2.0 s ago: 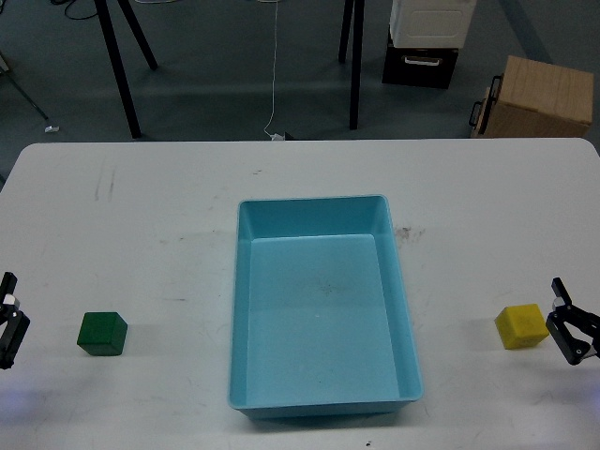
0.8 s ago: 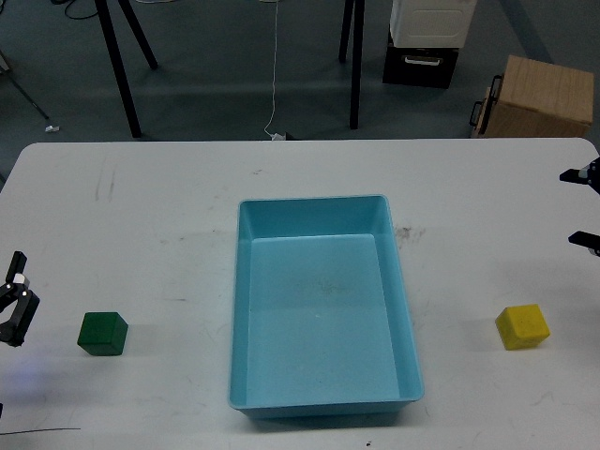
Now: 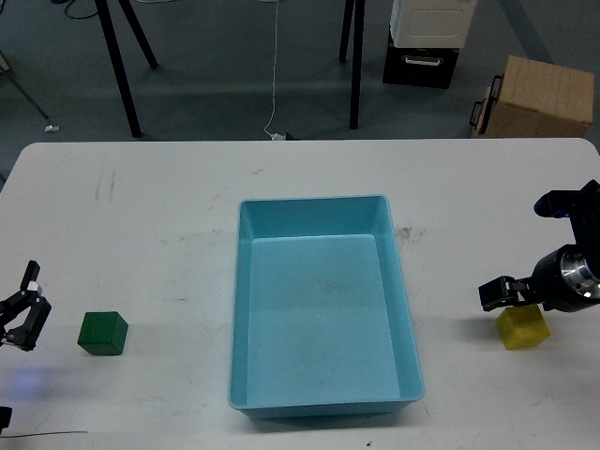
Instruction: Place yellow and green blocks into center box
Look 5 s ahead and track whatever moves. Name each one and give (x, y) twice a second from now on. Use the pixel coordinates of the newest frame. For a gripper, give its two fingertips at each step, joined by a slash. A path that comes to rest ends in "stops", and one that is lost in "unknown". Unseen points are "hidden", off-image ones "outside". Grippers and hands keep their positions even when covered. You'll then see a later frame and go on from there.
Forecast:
yellow block: (522, 326) (522, 326) (522, 326) (382, 259) (304, 252) (317, 255) (322, 256) stops
robot's left gripper: outside/(36, 266) outside/(51, 273) outside/(52, 277) outside/(54, 279) outside/(53, 279) outside/(54, 275) outside/(54, 261) outside/(55, 260) outside/(54, 261) outside/(50, 259) outside/(36, 248)
robot's right gripper: (489, 304)/(545, 304) (492, 312)/(546, 306) (513, 321)/(513, 321) (363, 220)/(363, 220) (293, 251)/(345, 242) (262, 187)/(316, 198) outside/(397, 35) (598, 66)/(538, 110) outside/(552, 120) (591, 107)/(526, 137) (591, 239)/(526, 249)

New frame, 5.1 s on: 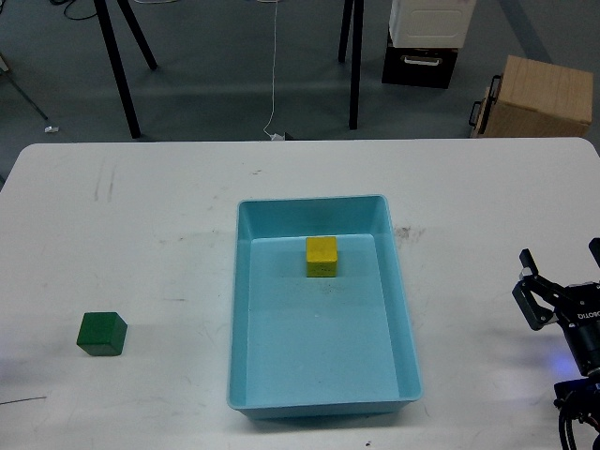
green block: (102, 334) (102, 334) (102, 334) (102, 334) (102, 334) (102, 334) (102, 333) (102, 320) (144, 234) (293, 220) (294, 287)
robot's left gripper: outside outside outside (155, 167)/(106, 168) (132, 299)/(84, 283) (139, 289)/(92, 276) (121, 329)/(74, 314) (86, 317)/(86, 317) (141, 206)/(141, 206) (304, 214)/(298, 210) (322, 277)/(284, 256)
robot's right gripper: (592, 242)/(527, 252) (598, 241)/(533, 252) (594, 240)/(529, 252) (597, 240)/(532, 252) (579, 241)/(515, 257) (583, 243)/(518, 259) (581, 248)/(517, 264) (581, 249)/(517, 265) (582, 248)/(518, 263) (592, 250)/(527, 265) (595, 262)/(531, 276)

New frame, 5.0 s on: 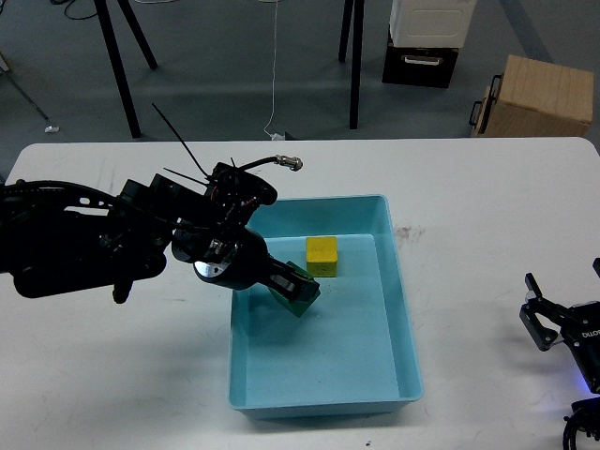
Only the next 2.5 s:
green block: (294, 289) (315, 323) stops
robot's left gripper: (323, 276)/(284, 255) (334, 148)/(292, 148) outside outside outside/(14, 244) unknown
robot's right gripper: (594, 263)/(531, 276) (597, 243)/(532, 258) outside/(557, 218) outside/(557, 228) (592, 244)/(524, 249) unknown

